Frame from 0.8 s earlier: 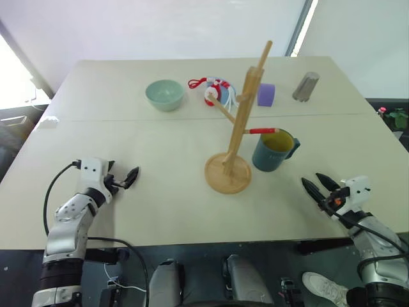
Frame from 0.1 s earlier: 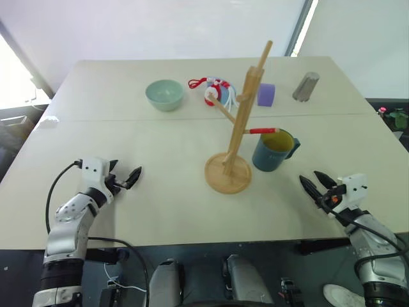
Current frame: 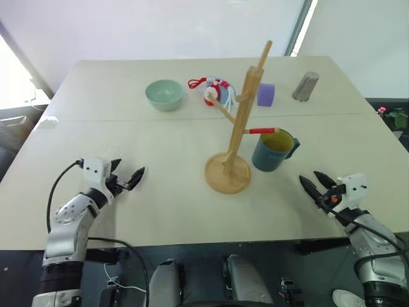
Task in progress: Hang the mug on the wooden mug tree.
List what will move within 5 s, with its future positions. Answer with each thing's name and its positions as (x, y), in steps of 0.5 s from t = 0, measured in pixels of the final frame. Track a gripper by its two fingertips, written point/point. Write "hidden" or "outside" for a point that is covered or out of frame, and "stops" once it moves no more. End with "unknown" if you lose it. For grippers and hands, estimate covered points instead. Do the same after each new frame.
teal mug with yellow interior: (275, 150) (275, 150) (275, 150) (273, 149) (269, 151) (276, 166) (275, 168) (265, 159) (258, 154) (253, 154) (248, 161)
left gripper: (121, 159)/(144, 167) (176, 176)/(190, 201) (185, 174)/(199, 201) (189, 174)/(202, 202) (190, 174)/(203, 202) (190, 172)/(203, 199) (191, 168)/(203, 196) (190, 165)/(202, 193) (190, 158)/(202, 188) (194, 150)/(205, 181) (194, 148)/(205, 179)
right gripper: (299, 175)/(314, 171) (298, 162)/(313, 157) (290, 153)/(305, 148) (284, 150)/(297, 143) (281, 147)/(288, 142) (289, 154)/(293, 150) (289, 149)/(292, 145) (279, 135)/(282, 131) (270, 131)/(272, 126) (262, 132)/(268, 120) (258, 136)/(269, 111)

